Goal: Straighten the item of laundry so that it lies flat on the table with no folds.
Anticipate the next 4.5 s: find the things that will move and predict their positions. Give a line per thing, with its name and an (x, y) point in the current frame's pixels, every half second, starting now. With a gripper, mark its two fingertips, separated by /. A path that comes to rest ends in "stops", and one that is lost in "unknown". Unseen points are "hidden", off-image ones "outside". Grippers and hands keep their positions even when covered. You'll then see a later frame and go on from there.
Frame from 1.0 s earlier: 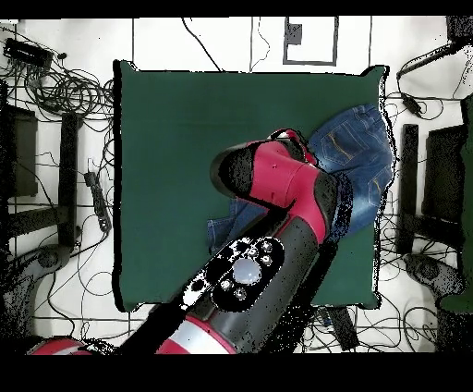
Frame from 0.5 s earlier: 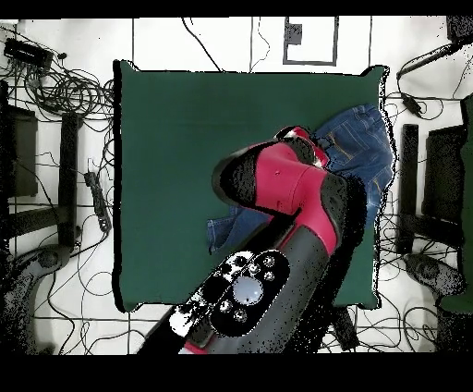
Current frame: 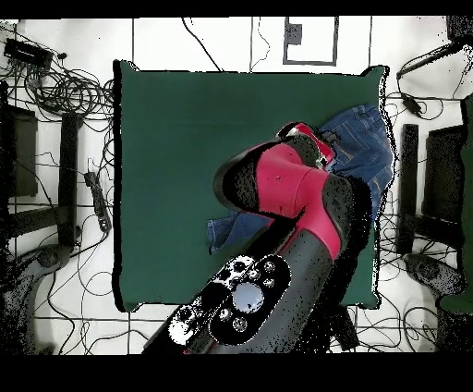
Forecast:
gripper: (333, 134)/(333, 134) (324, 143)/(324, 143) (306, 153)/(306, 153) (285, 157)/(285, 157) (261, 154)/(273, 165) (254, 158)/(264, 170) (248, 169)/(258, 180) (244, 186)/(252, 198) (240, 200)/(249, 212) (235, 208)/(243, 219)

